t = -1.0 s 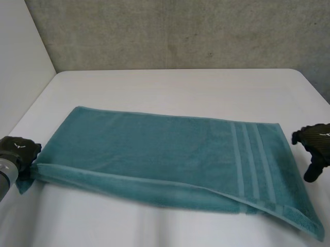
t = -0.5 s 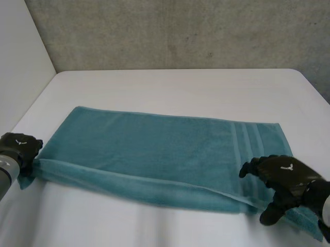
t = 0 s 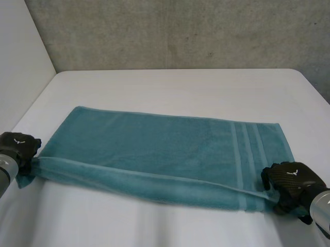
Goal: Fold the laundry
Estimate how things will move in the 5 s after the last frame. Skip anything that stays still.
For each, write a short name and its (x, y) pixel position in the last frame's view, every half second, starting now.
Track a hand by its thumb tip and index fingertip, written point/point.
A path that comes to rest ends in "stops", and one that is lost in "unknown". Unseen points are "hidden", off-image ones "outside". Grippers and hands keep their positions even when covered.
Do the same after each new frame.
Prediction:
teal towel: (173, 160) (173, 156) (176, 122) (181, 67) (185, 34) (184, 88) (182, 142) (186, 139) stops
left hand: (26, 172)/(39, 143) (29, 185)/(38, 148) outside outside outside outside (41, 173)/(56, 142) (72, 132)/(81, 108) (88, 130)/(98, 91) (90, 140)/(96, 95) (92, 155)/(91, 110)
right hand: (278, 211)/(267, 187) (307, 189)/(301, 172) outside outside outside outside (329, 162)/(319, 141) (299, 127)/(290, 107) (294, 135)/(284, 100) (303, 152)/(293, 117) (306, 161)/(300, 138)

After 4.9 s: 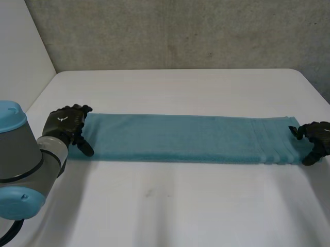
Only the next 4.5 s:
teal towel: (188, 139) (189, 138) (239, 148) (207, 146) (188, 145) (190, 145) (169, 137) (166, 147) stops
left hand: (91, 154)/(91, 110) (93, 155)/(92, 111) (91, 154)/(91, 109) (92, 155)/(92, 110) (108, 154)/(111, 109) (135, 157)/(140, 115) (113, 149)/(117, 102) (152, 148)/(157, 102) (125, 128)/(131, 77) (98, 109)/(106, 51)
right hand: (305, 163)/(299, 137) (309, 154)/(307, 142) outside outside (195, 152)/(179, 113) (254, 164)/(246, 146) (157, 148)/(136, 121) (177, 138)/(168, 95) (224, 116)/(219, 67) (272, 93)/(271, 39)

